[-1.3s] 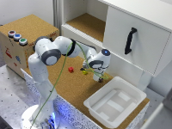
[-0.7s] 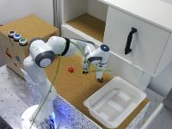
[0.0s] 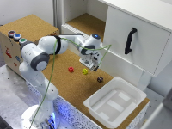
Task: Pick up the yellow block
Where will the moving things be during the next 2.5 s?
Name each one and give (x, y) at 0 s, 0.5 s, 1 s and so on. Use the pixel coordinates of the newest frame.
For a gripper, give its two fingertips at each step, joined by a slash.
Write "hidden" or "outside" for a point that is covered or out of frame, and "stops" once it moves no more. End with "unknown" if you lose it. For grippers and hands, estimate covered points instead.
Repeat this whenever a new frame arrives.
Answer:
gripper: (93, 68)/(85, 63) (87, 67)/(79, 63) (87, 68)/(80, 64) (88, 71)/(82, 66) (87, 71)/(83, 68) (87, 70)/(84, 69)

